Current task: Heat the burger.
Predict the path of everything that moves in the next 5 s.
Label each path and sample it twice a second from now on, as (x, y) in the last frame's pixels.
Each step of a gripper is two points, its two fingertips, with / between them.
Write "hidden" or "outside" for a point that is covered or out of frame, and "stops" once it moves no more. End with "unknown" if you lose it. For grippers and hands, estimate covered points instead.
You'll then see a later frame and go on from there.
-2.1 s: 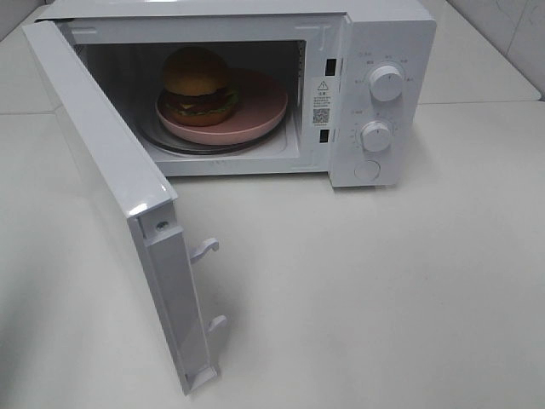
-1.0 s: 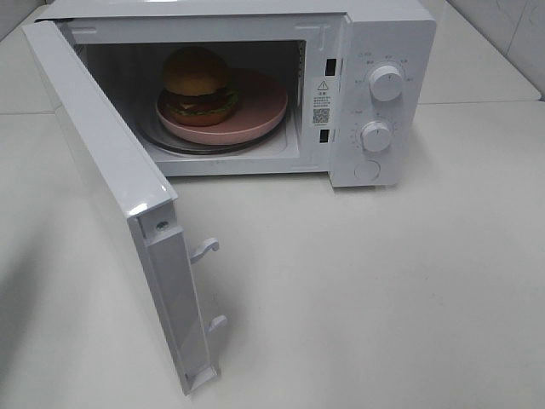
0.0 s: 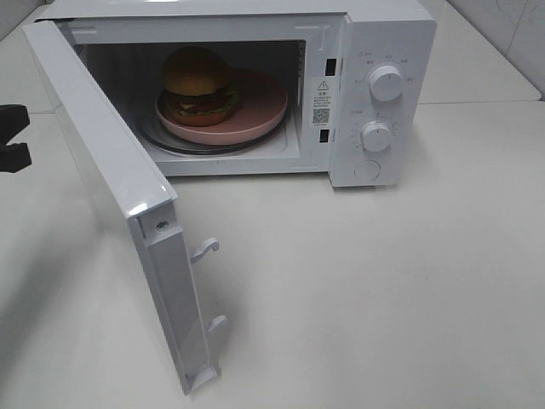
white microwave door: (118, 199) (170, 162) (189, 129) (197, 116) (196, 113) (196, 110) stops
left gripper: (27, 116)/(30, 157) (96, 124)/(93, 167) (128, 107)/(127, 148) (171, 101)/(176, 137) (213, 94)/(225, 124) (242, 85)/(260, 114) (265, 80)/(288, 110) (287, 77)/(315, 105) (301, 95)/(337, 119) (268, 187)/(324, 221) (174, 251)/(249, 296)

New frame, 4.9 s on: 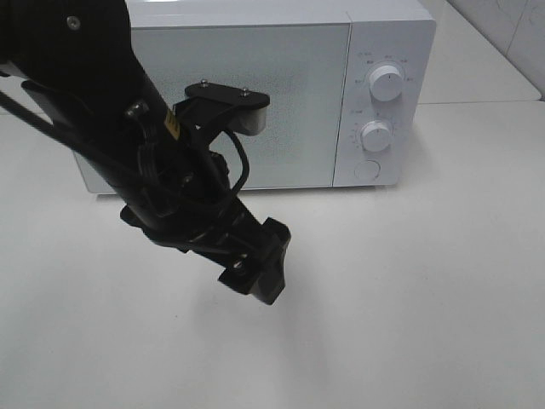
left gripper: (200, 251)/(271, 302) (72, 247)/(159, 270) (2, 216)/(90, 229) outside outside outside outside outside outside outside outside

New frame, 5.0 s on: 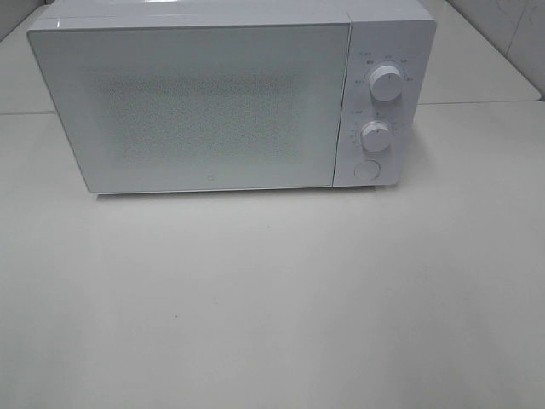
right gripper: outside outside (538, 39)/(543, 51) (533, 56)/(543, 68) (467, 83)/(528, 96) (412, 122)/(486, 131) (377, 136)/(446, 141) (349, 145)/(413, 145) (354, 118)/(409, 123) (345, 119)/(400, 122) (341, 130)/(397, 131)

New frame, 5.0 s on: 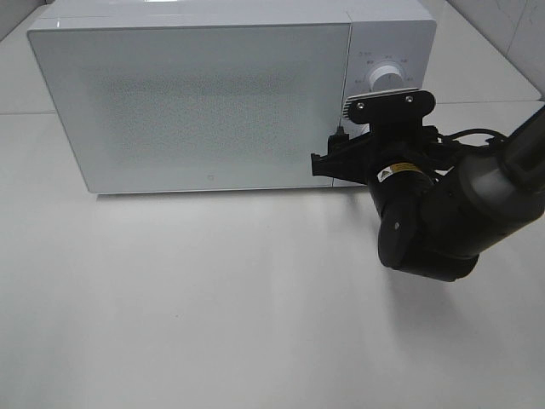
right gripper: (341, 130)/(397, 131) (343, 130)/(397, 132) (359, 131)/(392, 133) (365, 124)/(387, 147) (373, 121)/(378, 151) (373, 121)/(377, 152) (370, 120)/(375, 154) (364, 119)/(372, 162) (366, 107)/(378, 163) (370, 86)/(393, 145) (366, 119)/(393, 153)

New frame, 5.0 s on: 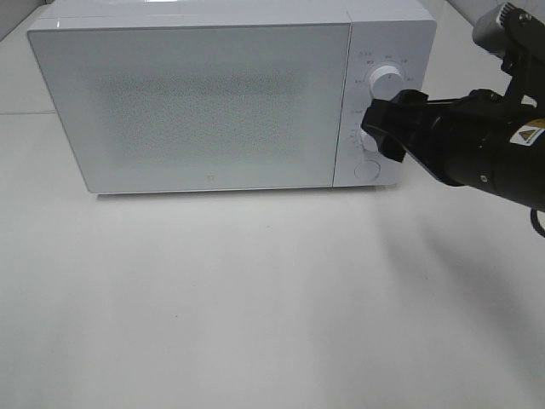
right gripper: (366, 119)/(393, 153) (405, 166)/(460, 198) outside outside outside outside outside outside outside outside outside

